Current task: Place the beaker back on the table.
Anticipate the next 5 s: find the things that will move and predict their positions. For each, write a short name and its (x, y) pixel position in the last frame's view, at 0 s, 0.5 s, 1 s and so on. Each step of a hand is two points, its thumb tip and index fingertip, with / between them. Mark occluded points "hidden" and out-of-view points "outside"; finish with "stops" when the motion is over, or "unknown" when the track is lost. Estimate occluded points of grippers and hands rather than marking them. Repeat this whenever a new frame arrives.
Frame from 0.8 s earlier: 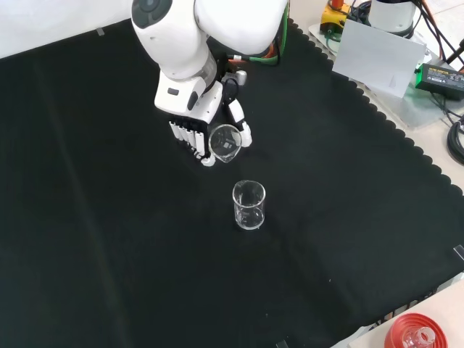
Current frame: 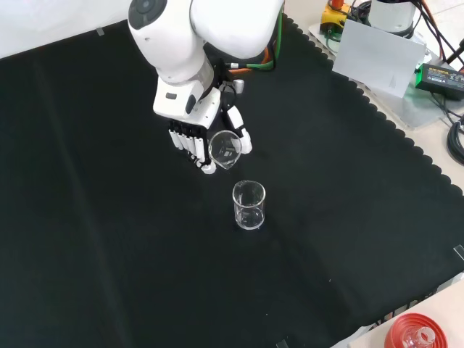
clear glass beaker: (225, 149) (213, 147) (208, 146) (207, 149) (205, 155) (205, 162) (205, 173) (203, 173) stops
white five-fingered robot hand: (246, 150)/(211, 170) (235, 150)/(199, 167) (231, 150)/(195, 167) (230, 153)/(195, 170) (229, 158)/(194, 175) (229, 165)/(194, 181) (229, 175)/(195, 193) (227, 175)/(193, 191) (226, 178)/(191, 192) stops

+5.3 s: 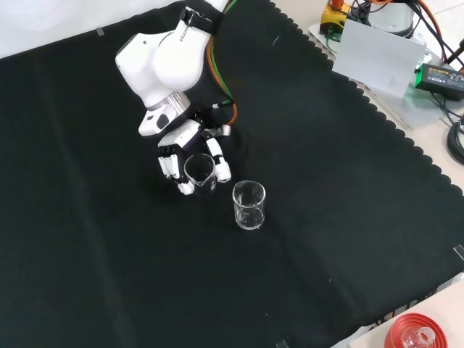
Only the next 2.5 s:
white five-fingered robot hand: (223, 179)/(188, 191) (223, 175)/(188, 189) (218, 174)/(179, 190) (221, 177)/(175, 194) (221, 164)/(170, 178) (221, 153)/(167, 165)

